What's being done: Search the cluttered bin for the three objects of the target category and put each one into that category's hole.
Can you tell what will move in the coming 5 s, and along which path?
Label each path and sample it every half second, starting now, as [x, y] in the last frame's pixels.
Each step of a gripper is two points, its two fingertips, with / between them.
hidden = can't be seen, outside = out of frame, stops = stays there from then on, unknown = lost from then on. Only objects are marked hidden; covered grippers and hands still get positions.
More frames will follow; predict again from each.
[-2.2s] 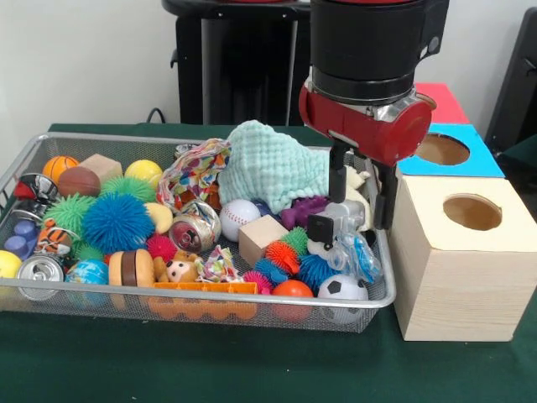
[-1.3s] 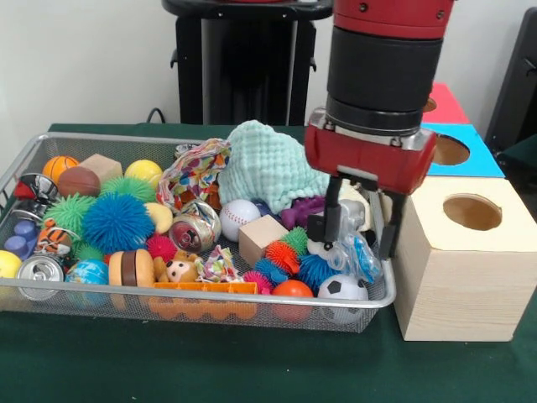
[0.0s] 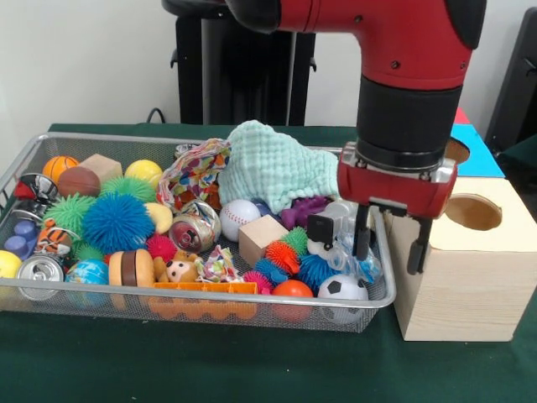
gripper: [400, 268]/[361, 259] [370, 282]/[333, 273] [334, 293]/[297, 286] [321, 295]/[284, 290] [345, 313]/[308, 309] [370, 362]/[331, 359] [383, 332]/[345, 332] [407, 226]/[366, 229] [412, 158]/[369, 160] [399, 163]/[358, 165] [387, 177]/[349, 178]

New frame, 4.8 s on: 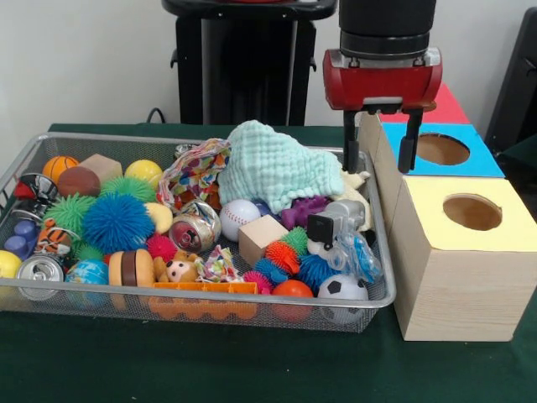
crushed clear plastic bottle: [355, 257] [355, 257] [355, 257] [355, 253] [353, 252] [354, 254] [358, 260] [358, 262] [356, 269] stops
silver toy robot: [336, 221] [336, 221] [335, 221] [333, 222] [330, 221] [334, 222] [342, 226] [344, 227] [344, 231] stops
gripper: [393, 170]/[353, 172] [383, 185]/[346, 186] [371, 205]/[337, 205] [355, 224]/[322, 224] [345, 233]/[313, 232] [356, 236]/[323, 235] [370, 240]/[337, 239] [372, 247]/[339, 247] [364, 258]/[330, 257] [364, 265]/[330, 264] [364, 266]/[329, 264]

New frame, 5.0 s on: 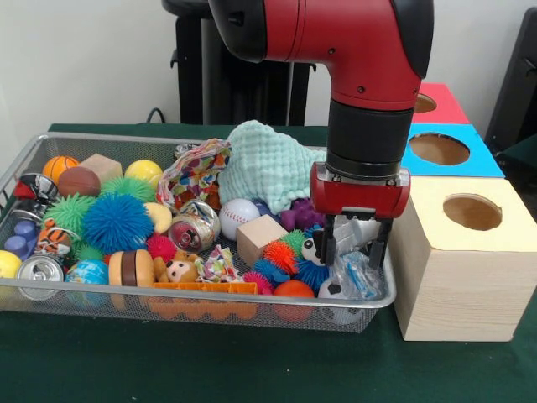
crushed clear plastic bottle: [357, 273] [357, 272] [357, 271] [357, 271] [357, 270] [351, 265] [341, 251] [283, 260] [271, 263] stops
gripper: [364, 266]/[329, 264] [364, 266]/[329, 264] [354, 266]/[338, 265] [354, 265]/[338, 264] [355, 264]/[339, 263] [352, 257]/[336, 256] [339, 236]/[317, 234] [348, 218]/[305, 214] [363, 210]/[319, 207] [370, 211]/[326, 208] [335, 221]/[293, 217]

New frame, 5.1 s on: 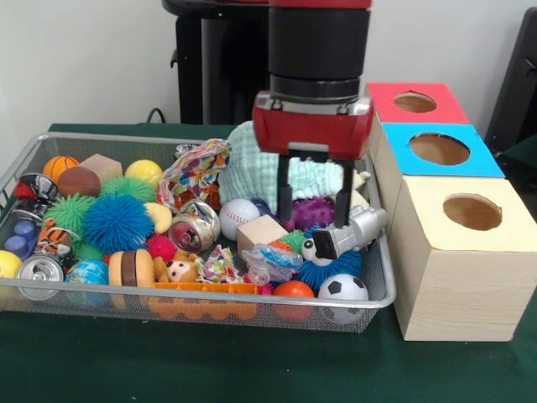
gripper: [326, 224]/[285, 220] [284, 255]/[247, 250] [282, 273]/[247, 269] [281, 278]/[247, 274] [262, 278]/[262, 278] [265, 281]/[265, 281] [272, 283]/[254, 281] [282, 284]/[248, 280] [304, 289]/[269, 287] [332, 294]/[295, 297] [362, 281]/[327, 290]

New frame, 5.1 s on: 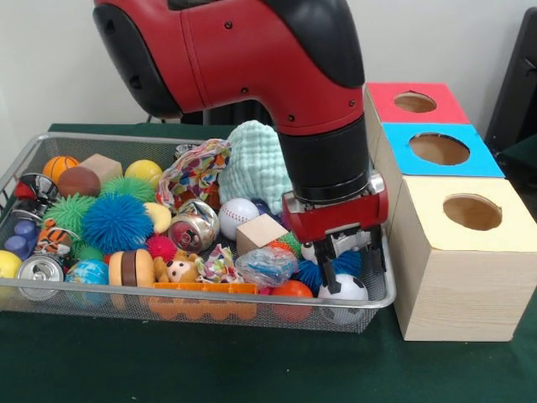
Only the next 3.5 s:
crushed clear plastic bottle: [266, 266] [266, 266] [266, 266] [256, 264] [238, 256] [224, 257] stops
silver toy robot: [350, 233] [350, 233] [350, 233] [349, 234] [350, 241] [348, 258] stops
gripper: [371, 275]/[336, 285] [371, 271]/[337, 281] [346, 274]/[313, 282] [323, 277]/[290, 276] [299, 274]/[267, 266] [276, 283]/[246, 272] [278, 292]/[248, 280] [278, 273]/[247, 262]

